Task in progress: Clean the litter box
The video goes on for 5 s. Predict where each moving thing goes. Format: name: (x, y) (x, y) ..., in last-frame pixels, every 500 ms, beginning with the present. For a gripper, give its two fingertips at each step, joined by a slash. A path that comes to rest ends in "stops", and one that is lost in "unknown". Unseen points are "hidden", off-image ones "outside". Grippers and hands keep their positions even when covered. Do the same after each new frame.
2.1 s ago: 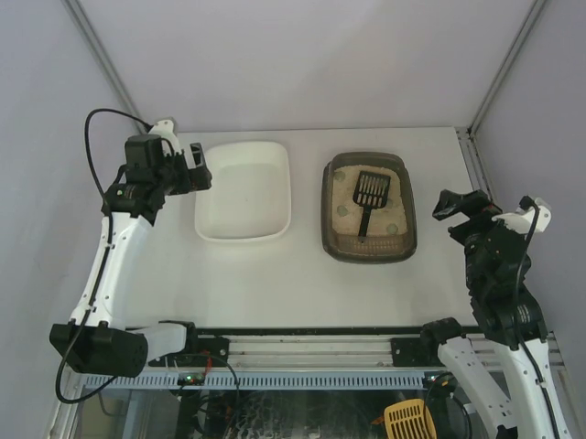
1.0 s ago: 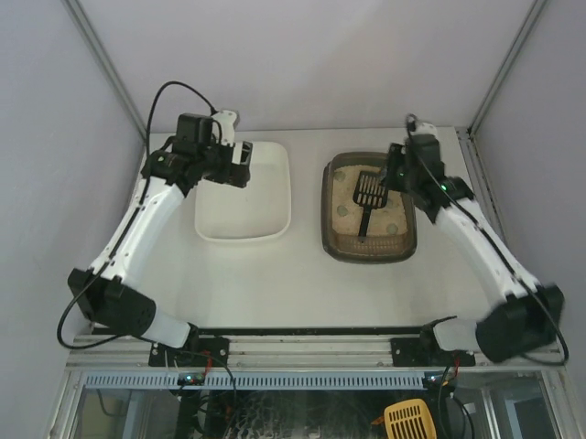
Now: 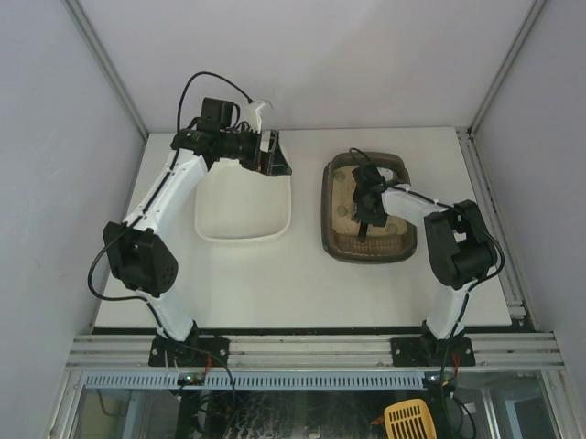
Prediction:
black slotted litter scoop: (370, 198) (372, 188) (360, 191) (353, 199) (356, 204) (351, 205) (350, 202) (352, 197) (358, 191) (388, 203) (386, 198)
robot's left gripper: (271, 164)/(291, 171) (271, 162)/(291, 169) (299, 150)/(317, 152) (331, 175)/(348, 176) (327, 168)/(344, 171) (331, 178)/(346, 180) (350, 185)/(350, 185) (347, 184)/(347, 184) (346, 176)/(348, 175) (308, 160)/(332, 152) (304, 160)/(326, 146)
robot's right gripper: (360, 222)/(373, 224) (370, 216)/(373, 216) (360, 214)/(364, 214) (355, 225)/(359, 225) (357, 232)/(361, 232) (352, 232)/(357, 232) (351, 231)/(355, 231) (352, 232)/(371, 237) (351, 227)/(352, 227) (382, 239)/(384, 240) (377, 224)/(379, 225)

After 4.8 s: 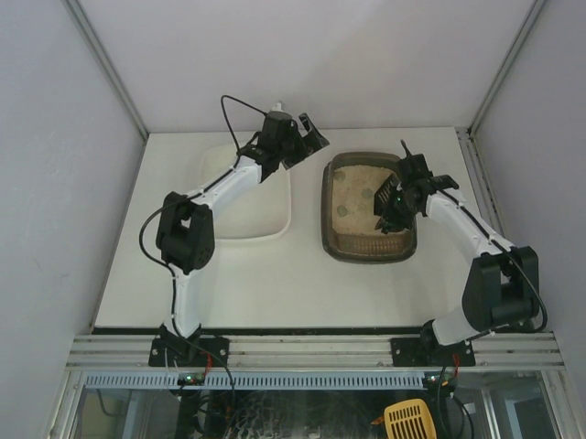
black slotted litter scoop: (387, 199) (385, 194) (378, 195) (373, 196) (379, 206) (384, 204) (379, 201) (370, 202) (327, 173) (271, 190) (286, 188)
grey-green litter clump: (367, 193) (366, 193) (364, 191) (361, 194) (368, 199) (372, 194) (370, 199) (361, 198) (322, 163) hidden hidden
robot's left gripper: (304, 156)/(327, 142) (282, 162)/(303, 146) (257, 160)/(280, 146) (246, 162)/(271, 150) (233, 155)/(260, 147) (221, 158)/(251, 153) (222, 168)/(252, 163) (222, 168)/(251, 164) (192, 168)/(222, 164) (172, 175)/(203, 168) (172, 178)/(203, 170)
robot's right gripper: (380, 229)/(382, 230) (378, 222)/(380, 223) (368, 226)/(370, 226) (360, 223)/(362, 224) (365, 237)/(366, 238) (368, 234)/(368, 235) (366, 231)/(367, 232) (358, 231)/(358, 232) (321, 209)/(322, 210) (287, 229)/(289, 228) (296, 219)/(297, 217)

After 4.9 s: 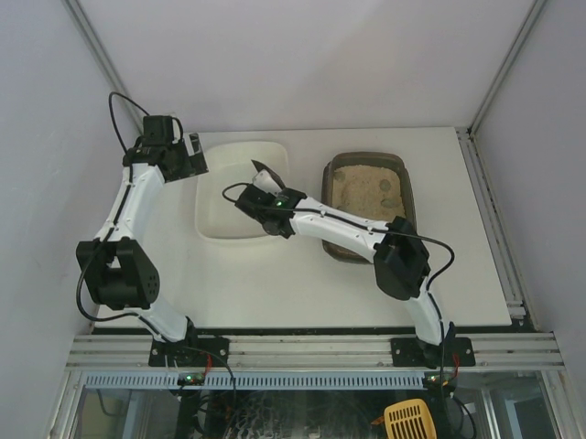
black slotted litter scoop: (274, 190) (387, 168) (370, 210) (359, 214) (367, 209) (377, 211) (378, 212) (365, 209) (364, 214) stops
grey-green litter clump: (342, 210) (342, 210) (342, 210) (341, 209) (352, 205) (350, 204) (346, 205) (343, 206) (342, 207) (341, 207) (348, 205)
robot's left gripper: (172, 178)/(202, 170) (238, 160)/(267, 155) (296, 176)/(319, 160) (307, 181)/(327, 163) (301, 180)/(324, 165) (290, 179)/(316, 171) (286, 184)/(312, 176) (287, 184)/(313, 177) (282, 191)/(308, 185) stops
robot's right gripper: (296, 219)/(298, 218) (381, 213)/(383, 213) (366, 251)/(368, 252) (358, 243)/(359, 244) (356, 236)/(357, 237) (368, 243)/(369, 244) (371, 238)/(372, 240) (358, 233)/(360, 234) (363, 242)/(365, 243) (357, 242)/(359, 243) (350, 234)/(352, 235)

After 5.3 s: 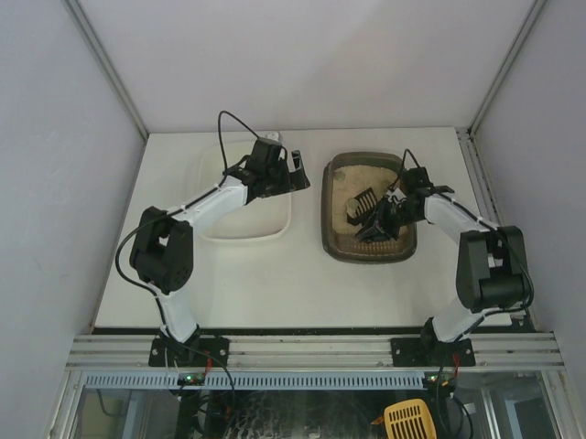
black slotted litter scoop: (363, 211) (372, 209) (370, 207) (368, 202) (371, 204) (358, 207) (341, 207) (303, 179) (278, 187) (322, 175) (350, 179)
grey-green litter clump: (352, 204) (361, 196) (360, 196) (361, 191) (367, 197) (358, 205) (347, 196) (299, 175) (267, 208) (261, 213) (262, 212)
robot's left gripper: (281, 190)/(308, 183) (269, 195)/(297, 191) (257, 199)/(285, 196) (247, 196)/(277, 195) (244, 195)/(274, 194) (240, 193)/(270, 193) (202, 170)/(232, 165) (189, 181)/(218, 172) (187, 182)/(215, 172) (199, 166)/(227, 157) (306, 140)/(329, 137)
robot's right gripper: (358, 238)/(359, 239) (358, 248)/(359, 249) (361, 234)/(361, 235) (357, 233)/(357, 234) (356, 234)/(356, 235) (349, 238)/(349, 239) (340, 241)/(340, 242) (300, 218)/(301, 218) (285, 230)/(287, 229) (310, 218)/(312, 217) (372, 227)/(374, 227)

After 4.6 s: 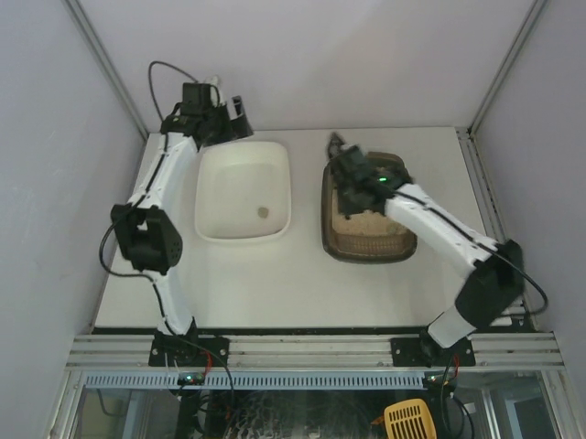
black slotted litter scoop: (342, 168) (354, 183) (362, 194) (355, 184) (349, 185) (348, 187) (349, 188) (347, 186) (344, 184) (344, 187) (346, 189)
robot's left gripper: (224, 140)/(252, 133) (320, 146)/(343, 142) (327, 141)/(346, 134) (330, 154)/(347, 144) (327, 163)/(345, 153) stops
robot's right gripper: (342, 210)/(344, 210) (370, 232)/(373, 233) (356, 225)/(358, 225) (344, 215)/(346, 215) (335, 219)/(336, 220) (334, 222)/(335, 223) (340, 219)/(341, 221) (337, 217)/(338, 218) stops

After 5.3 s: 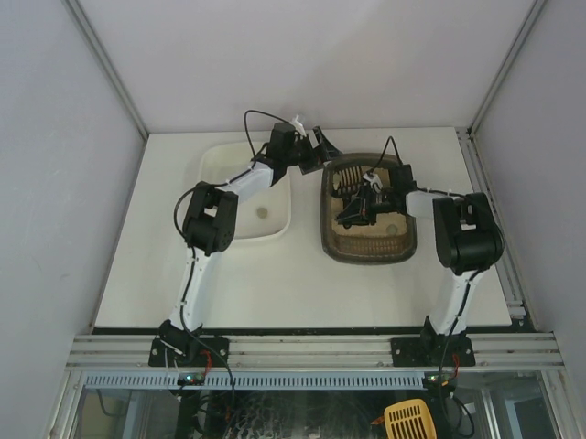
black slotted litter scoop: (347, 189) (362, 199) (377, 197) (361, 204) (369, 200) (320, 173) (268, 193) (285, 189) (351, 184) (380, 200) (379, 193)
grey-green litter clump: (336, 181) (351, 191) (369, 188) (367, 195) (362, 195) (319, 162) hidden hidden (224, 228) (217, 223) (219, 226)
robot's left gripper: (326, 166)/(343, 156) (323, 170)/(341, 159) (285, 149)/(312, 147) (238, 180)/(267, 183) (213, 197)/(244, 202) (205, 194)/(237, 198) (168, 196)/(200, 190) (165, 186)/(197, 180) (232, 143)/(260, 138) (287, 155)/(307, 140) (293, 175)/(307, 152)
robot's right gripper: (337, 219)/(338, 220) (350, 231)/(351, 232) (360, 231)/(360, 232) (348, 233)/(348, 235) (352, 229)/(351, 230) (312, 216)/(313, 216) (282, 232)/(284, 231) (293, 223)/(294, 222) (369, 226)/(372, 226) (377, 236)/(380, 237) (384, 222)/(386, 222)

